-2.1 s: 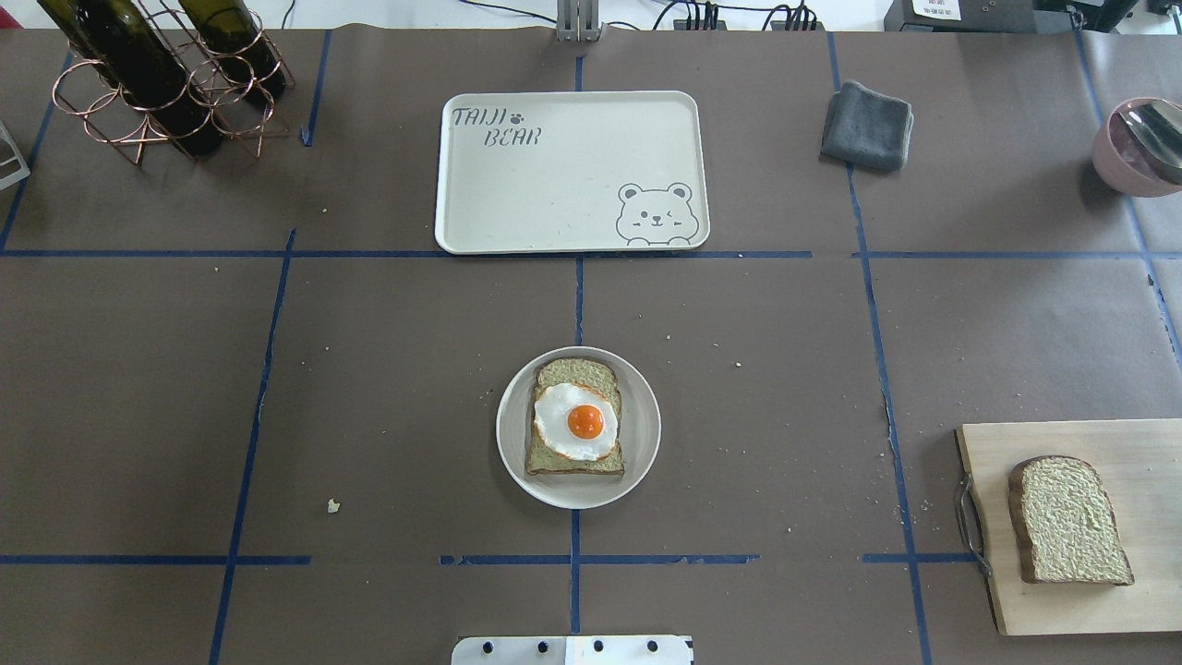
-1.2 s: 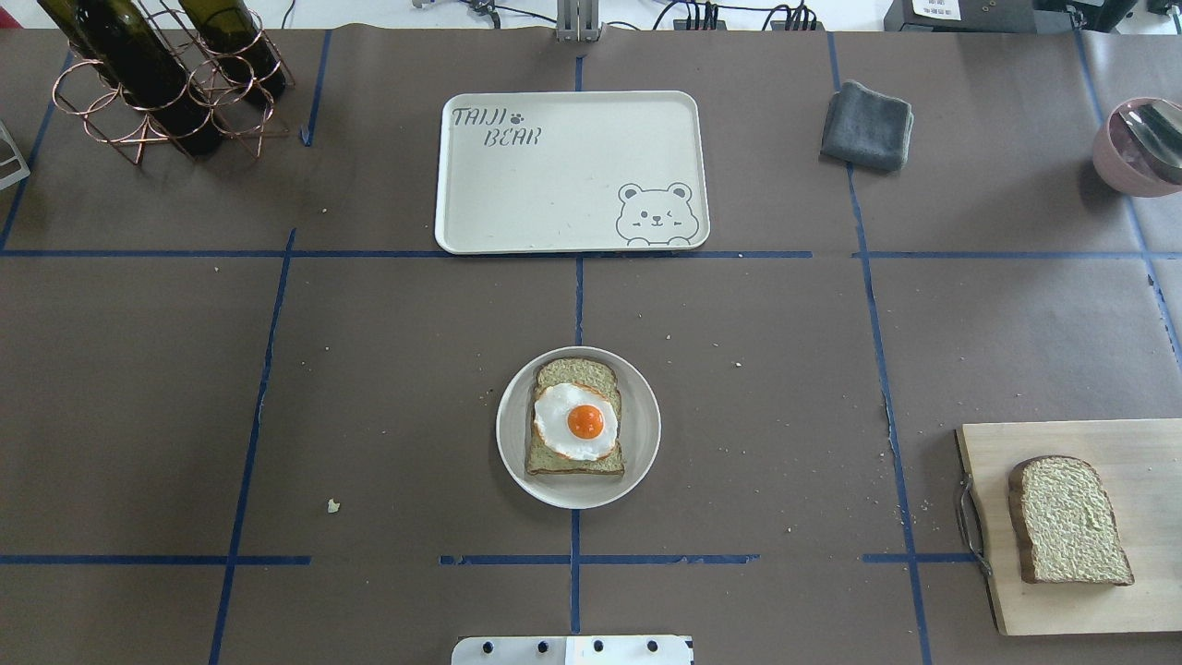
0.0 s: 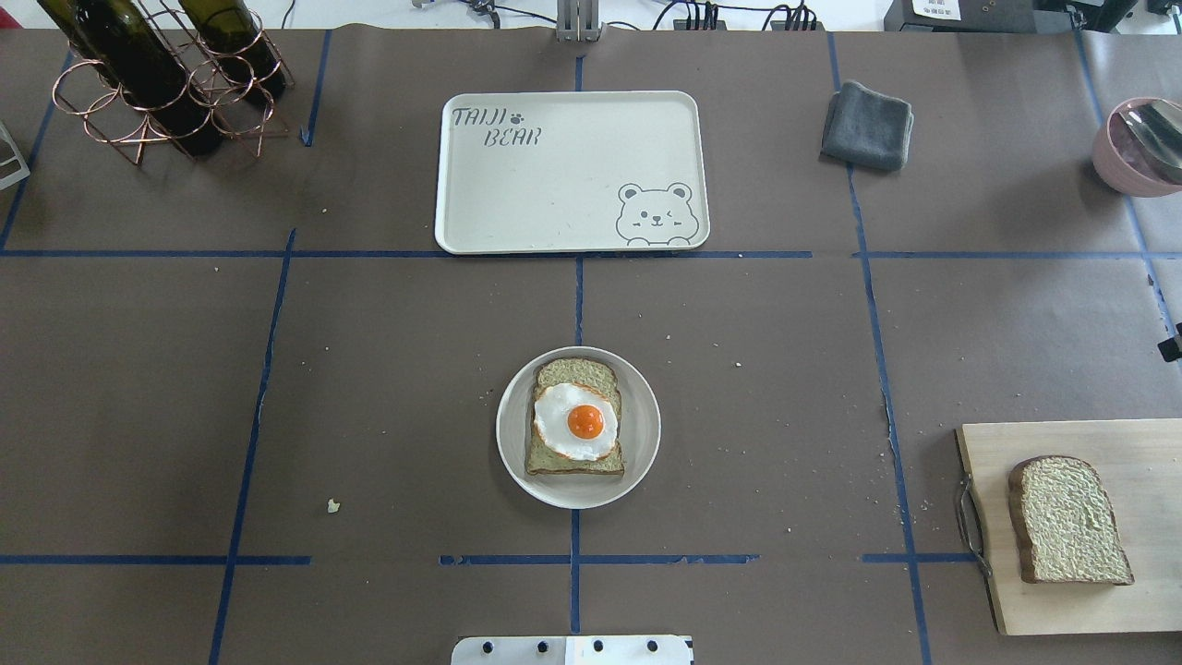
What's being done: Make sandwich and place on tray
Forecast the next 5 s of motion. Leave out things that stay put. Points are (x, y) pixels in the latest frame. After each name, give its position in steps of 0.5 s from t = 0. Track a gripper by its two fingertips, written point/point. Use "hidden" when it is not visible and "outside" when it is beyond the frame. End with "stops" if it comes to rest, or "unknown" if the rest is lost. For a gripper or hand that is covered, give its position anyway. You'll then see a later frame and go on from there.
plain bread slice: (1069, 521) (1069, 521) (1069, 521) (1069, 521) (1069, 521) (1069, 521) (1069, 521) (1069, 521) (1060, 522) (1034, 505) (975, 457)
robot's right gripper: (1167, 358)/outside outside (1130, 477)/outside (1082, 495)/(1137, 493) (1075, 501)/(1121, 499) (1083, 505)/(1118, 504) (1090, 507)/(1115, 506) (1092, 509)/(1115, 508) (1095, 509)/(1099, 509) (1074, 492)/(1077, 492) (1029, 452)/(1032, 452)

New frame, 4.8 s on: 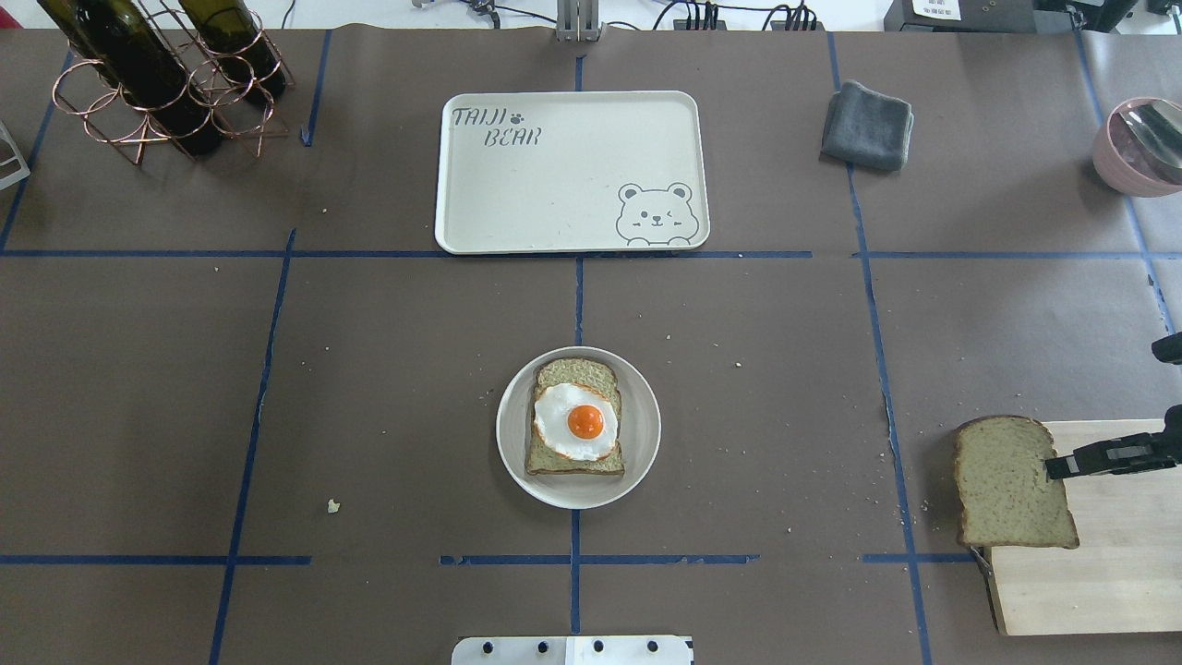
plain bread slice: (1012, 482) (903, 419) (745, 376) (607, 393) (592, 401) (579, 410) stops
robot's left gripper: outside outside outside outside outside outside outside outside outside (155, 314)/(199, 316) (380, 396)/(433, 386)
robot's right gripper: (1049, 468)/(1051, 468) (948, 403)/(950, 404) (780, 364)/(782, 364) (650, 382)/(653, 383) (624, 398)/(627, 399) (621, 403)/(624, 404) (616, 397)/(618, 398) (615, 397)/(620, 398) (607, 386)/(657, 398) (702, 378)/(762, 397) (825, 347)/(883, 368)

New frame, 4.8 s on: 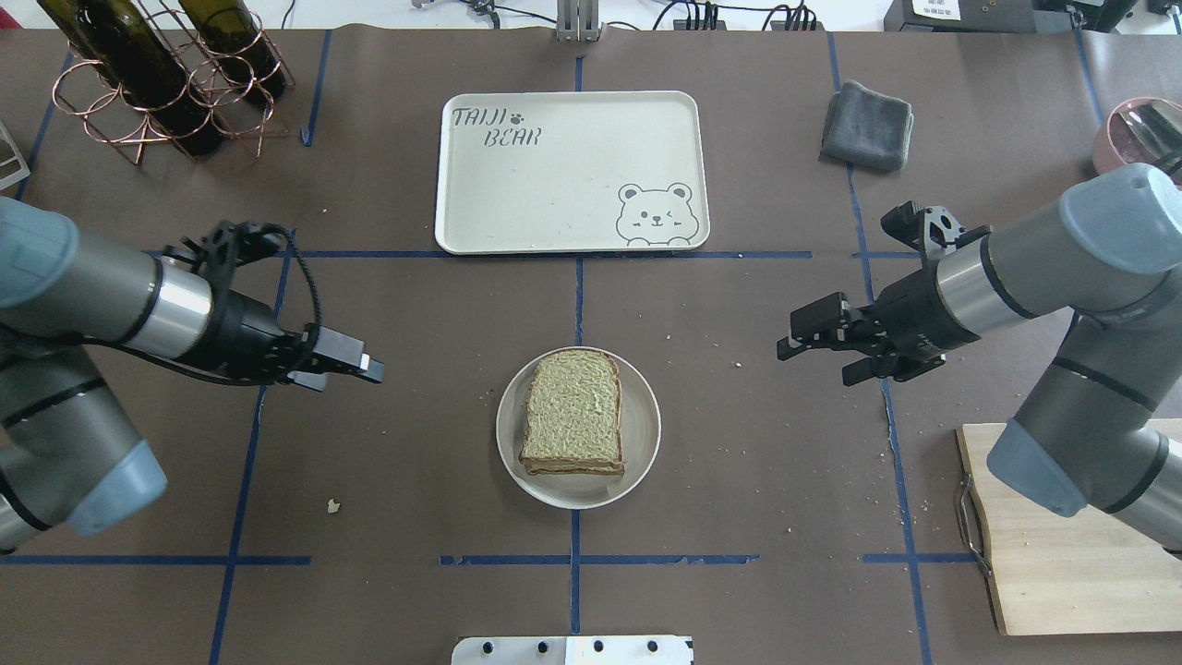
plain bread slice: (573, 408) (573, 408) (573, 408) (573, 408) (573, 408) (573, 408) (587, 393) (619, 315) (591, 185) (568, 141) (564, 143)
round white plate: (578, 427) (578, 427) (578, 427) (578, 427) (578, 427) (579, 427) (589, 411) (623, 335) (594, 205) (570, 158) (568, 158)
egg-topped bread slice: (574, 417) (574, 417) (574, 417) (574, 417) (574, 417) (574, 417) (587, 403) (622, 331) (594, 203) (570, 158) (567, 158)
robot's left gripper: (319, 377)/(371, 370) (430, 410)/(474, 400) (471, 442)/(495, 437) (490, 446)/(512, 442) (502, 434)/(517, 431) (505, 441)/(517, 439) (516, 437)/(520, 436) (561, 379)/(564, 377) (560, 248)/(562, 244) (531, 207)/(533, 204) (529, 208)/(531, 205)
robot's right gripper: (783, 354)/(842, 377) (874, 347)/(931, 365) (887, 349)/(944, 368) (889, 351)/(947, 370) (891, 352)/(949, 370) (894, 354)/(952, 372) (896, 355)/(954, 374) (905, 360)/(963, 379) (927, 374)/(985, 393) (936, 380)/(993, 398) (937, 381)/(994, 399)

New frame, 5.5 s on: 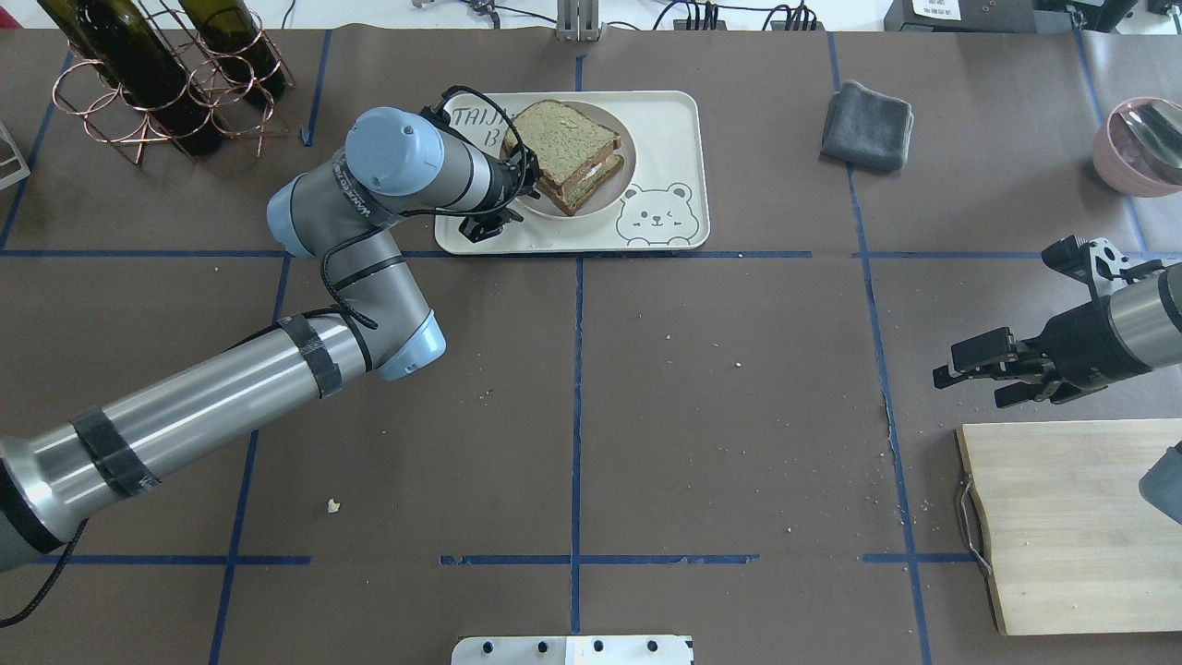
robot's left gripper: (520, 214)/(532, 198) (433, 223)/(450, 207) (199, 234)/(222, 231) outside outside outside outside outside outside outside outside
robot's right gripper: (937, 380)/(994, 399) (972, 355)/(1028, 372) (1066, 328)/(1117, 337) (1153, 319)/outside outside outside outside outside outside stops

